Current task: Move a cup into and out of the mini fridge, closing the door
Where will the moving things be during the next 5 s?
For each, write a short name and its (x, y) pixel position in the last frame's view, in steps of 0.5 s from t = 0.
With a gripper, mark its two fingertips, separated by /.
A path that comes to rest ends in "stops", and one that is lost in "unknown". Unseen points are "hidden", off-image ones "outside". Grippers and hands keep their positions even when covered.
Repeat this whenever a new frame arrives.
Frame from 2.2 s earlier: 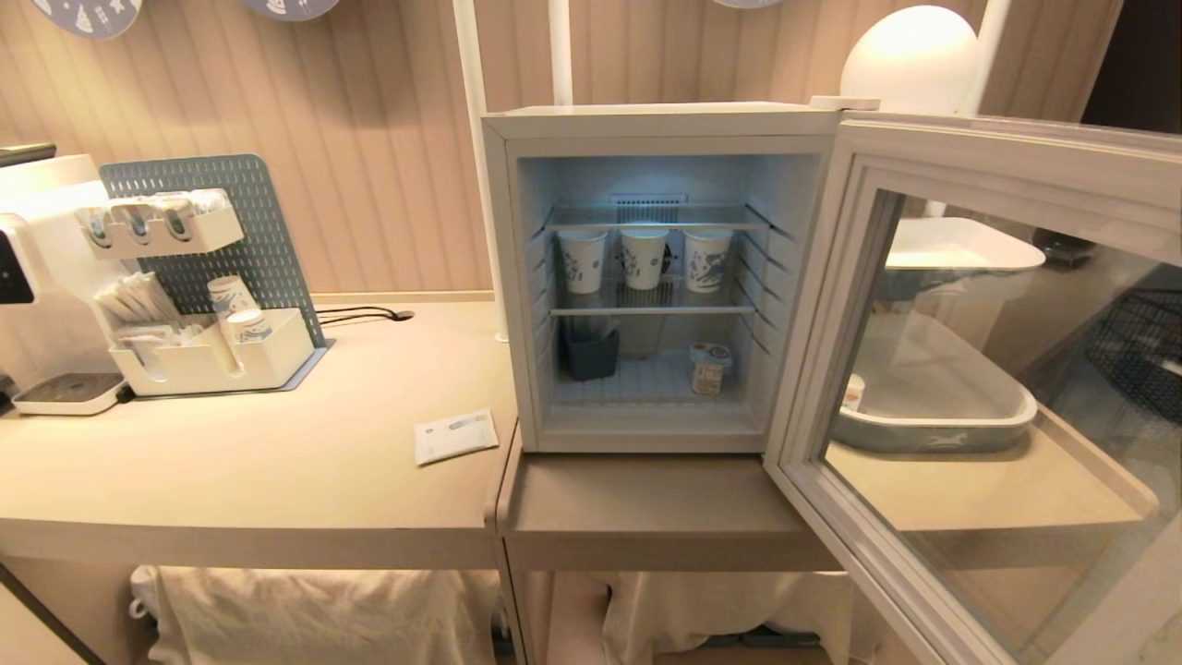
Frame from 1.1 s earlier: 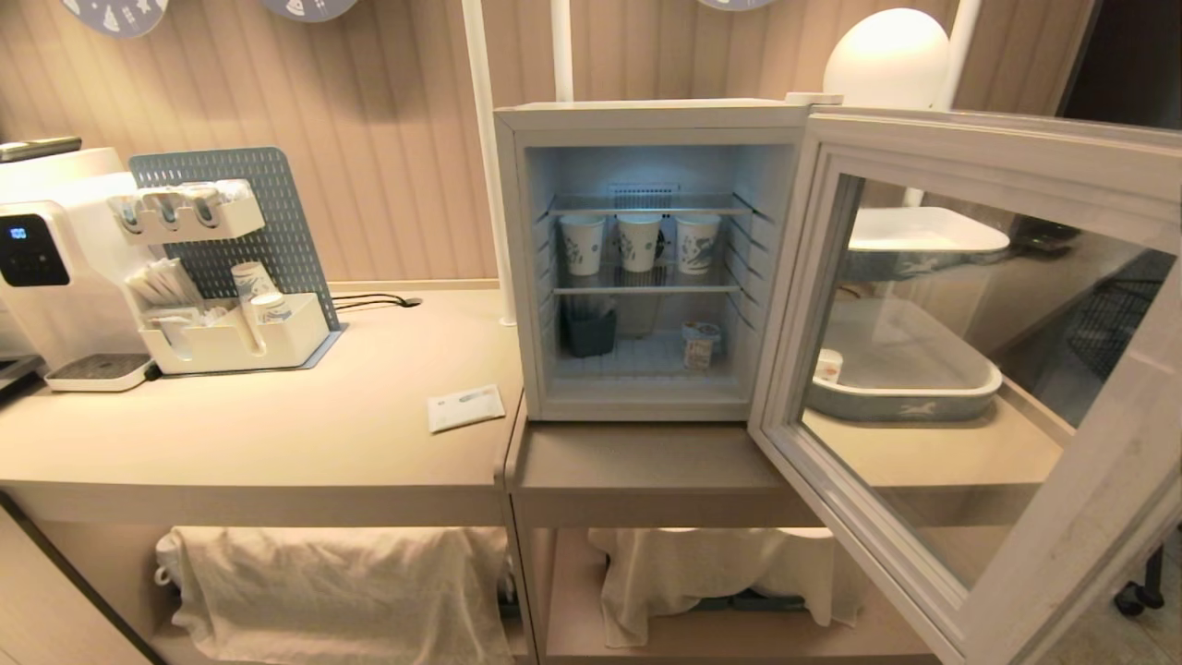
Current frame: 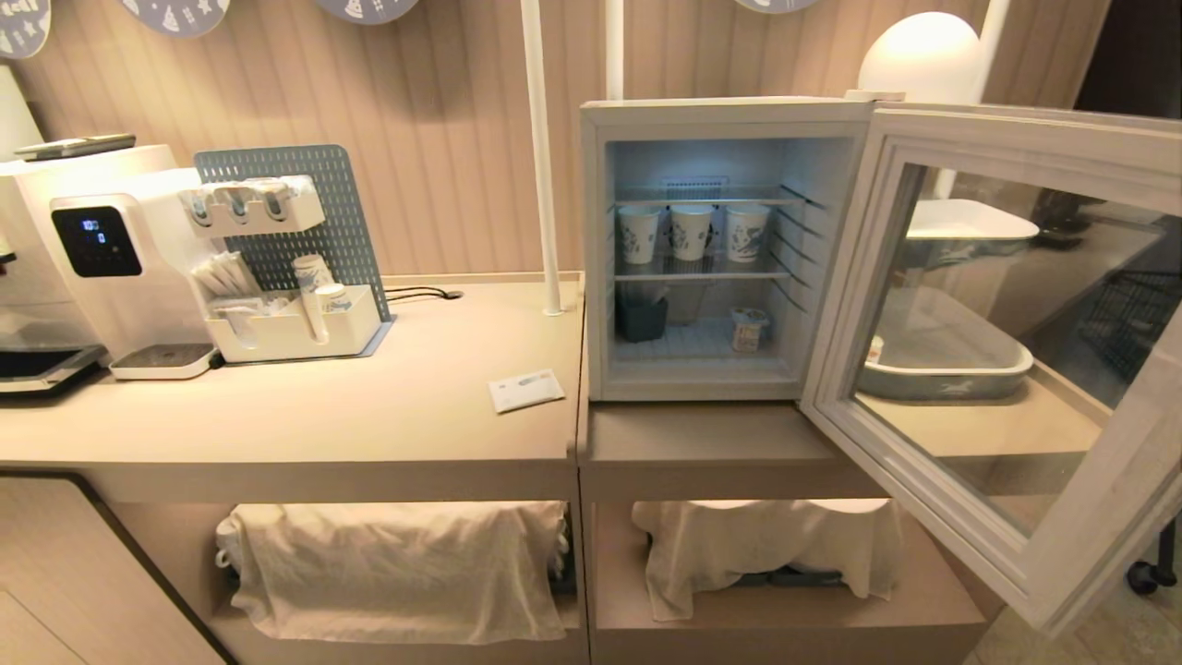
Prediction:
small yogurt cup: (748, 329) (799, 328) (834, 331) (854, 351) (870, 369) stops
mini fridge glass door: (1007, 329) (1047, 324) (1079, 326) (1105, 346) (1124, 362) stops
flat white packet: (526, 390) (575, 389) (605, 394) (608, 421) (609, 442) stops
robot's right gripper: outside outside outside outside outside outside (1064, 463)/(1067, 463) (909, 469)/(952, 469) (872, 402)/(937, 405) (858, 400)/(929, 405) (847, 390)/(917, 396)

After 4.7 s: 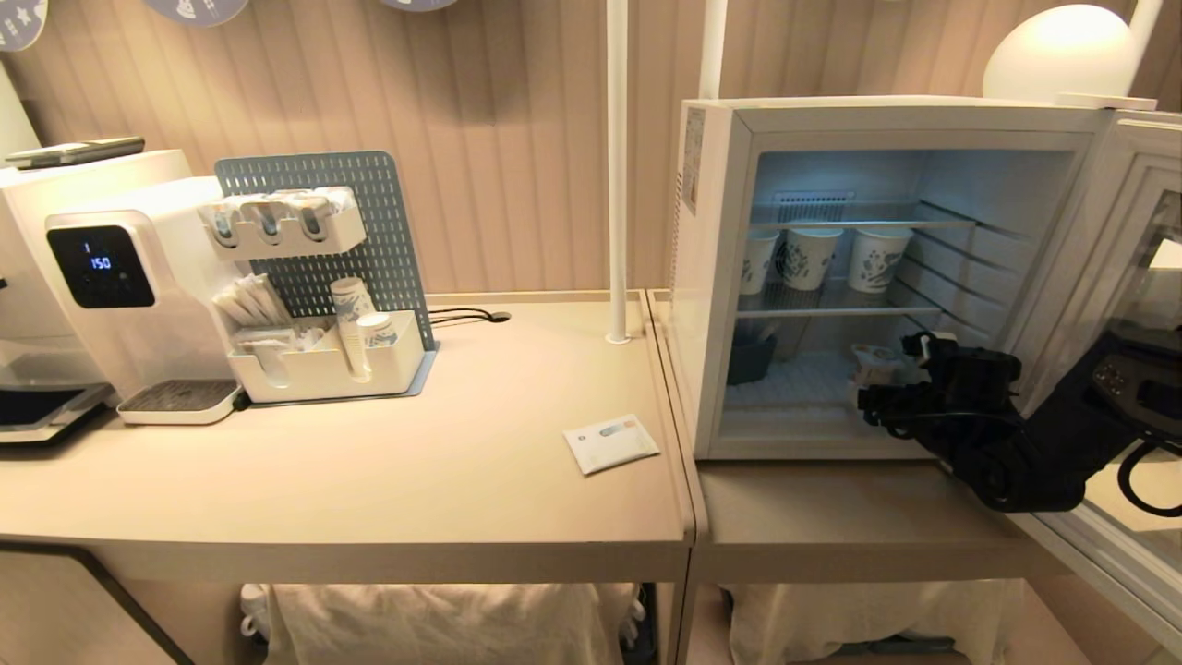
small yogurt cup: (875, 371) (875, 371) (875, 371) (880, 371) (895, 381) (974, 370) (1082, 338) hidden hidden hidden hidden
robot's right gripper: (854, 397)/(924, 403) (844, 388)/(913, 393) (848, 384)/(902, 388) (867, 389)/(887, 390) (878, 398)/(898, 400) (934, 393)/(959, 395) (1153, 372)/outside outside/(984, 432) outside outside outside

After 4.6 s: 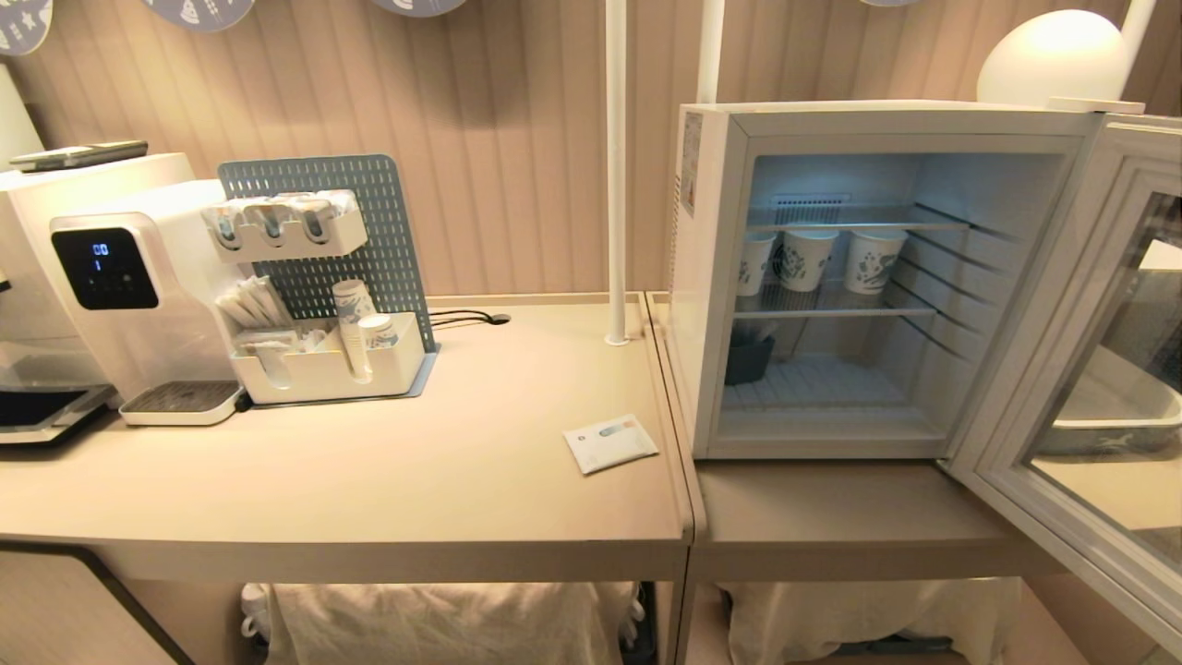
small yogurt cup: hidden hidden hidden hidden hidden hidden hidden (1164, 523) (1075, 492) (910, 434) (815, 414)
mini fridge glass door: (1125, 364) (1129, 365) (1134, 365) (1138, 368) (1150, 396) (1163, 430) (1176, 454) hidden hidden hidden hidden
flat white packet: (609, 443) (623, 443) (636, 443) (652, 443) (716, 441) (779, 440) (836, 439) (845, 438) stops
robot's right gripper: outside outside outside outside outside outside outside outside (988, 503)/(1015, 499) (847, 421)/(868, 418) (795, 432)/(813, 429)

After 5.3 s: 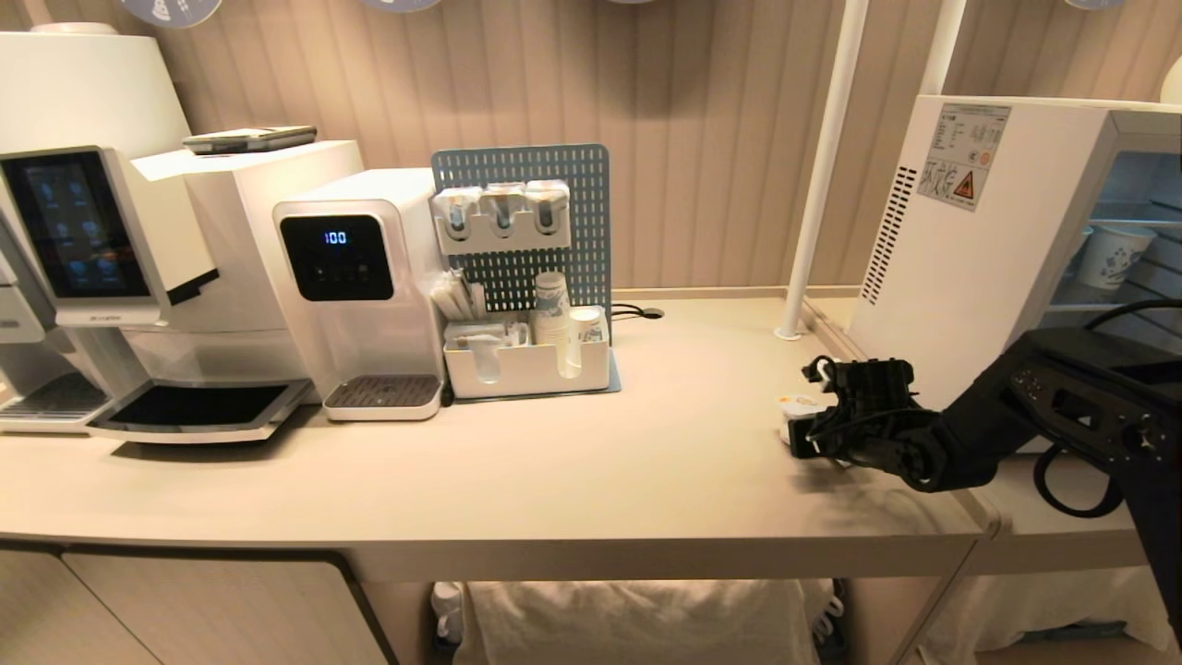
small yogurt cup: (803, 421) (805, 421) (808, 425) (809, 427) (809, 427) (809, 429) (807, 429) (805, 429) (805, 429) (803, 429) (758, 430)
flat white packet: hidden hidden hidden hidden hidden (863, 438) (863, 438) (863, 438) (863, 438) (859, 438) (814, 439)
robot's right gripper: (793, 441)/(811, 438) (797, 443)/(814, 441) (801, 447)/(821, 445) (785, 445)/(831, 440) (799, 438)/(860, 431) (876, 420)/(956, 412) outside outside outside outside outside

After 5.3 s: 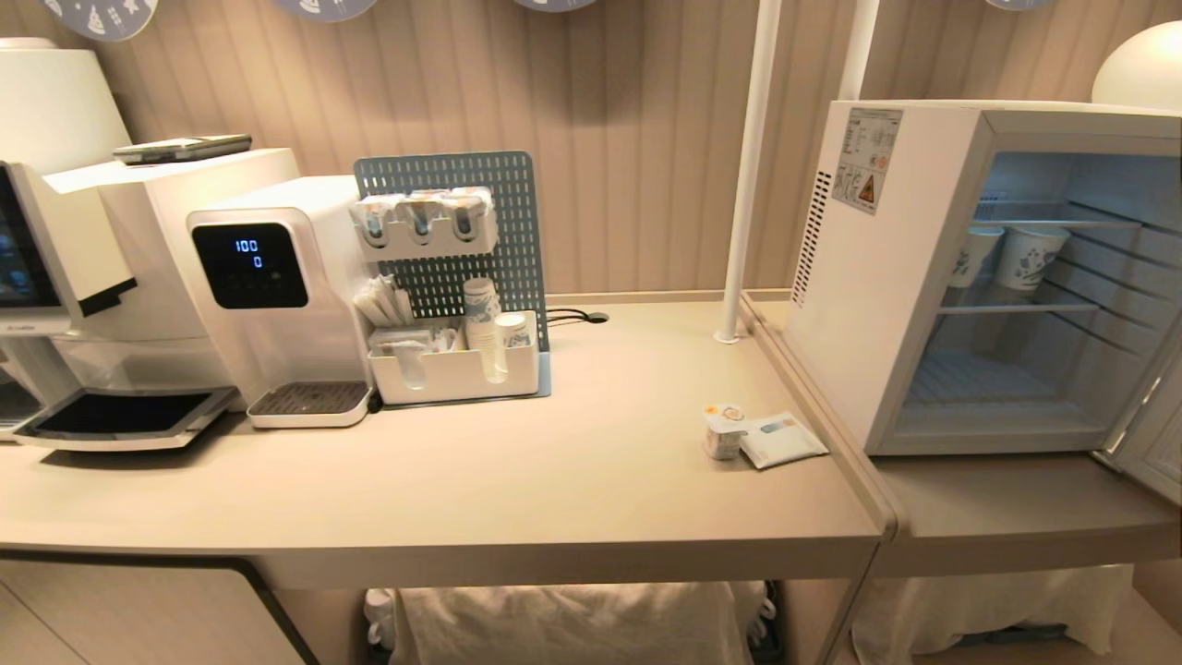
small yogurt cup: (724, 430) (657, 432) (589, 434) (548, 428) (522, 415) (473, 413) (411, 415) (350, 417) (332, 417) stops
mini fridge glass door: (1158, 421) (1146, 387) (1134, 366) (1106, 360) (1079, 353) (1027, 357) (967, 371) (908, 385) (888, 388) (888, 388) (875, 389)
flat white packet: (779, 440) (712, 442) (646, 443) (605, 437) (578, 425) (529, 423) (469, 425) (409, 426) (391, 427) stops
robot's right gripper: outside outside outside outside outside outside outside outside outside (1154, 541)/(1156, 542) (1014, 406)/(1014, 408)

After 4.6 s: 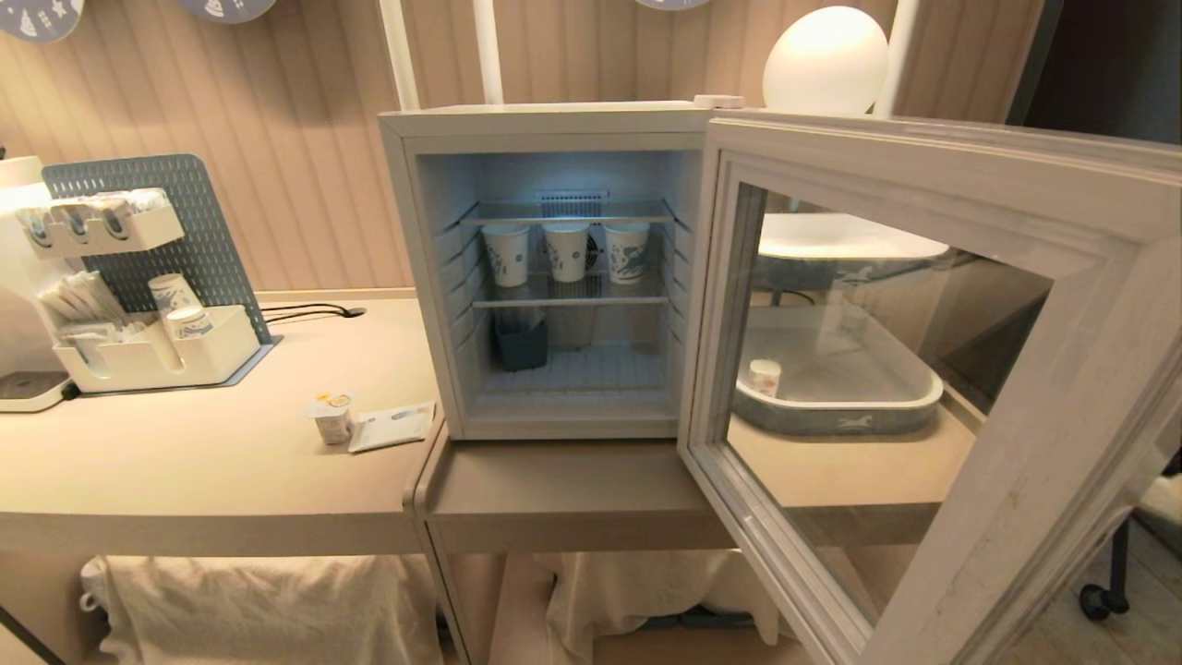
mini fridge glass door: (888, 388) (872, 389) (856, 391) (788, 375) (686, 348) (584, 321) (553, 307) (558, 300) stops
robot's right gripper: (1101, 495)/(1103, 496) (1002, 408)/(1001, 410) (901, 408)/(902, 410) (790, 383)/(792, 385) (664, 339)/(667, 339) (541, 318)/(544, 317) (500, 337)/(503, 336) (571, 310)/(573, 309) (622, 274)/(624, 274) (872, 198)/(875, 198) outside

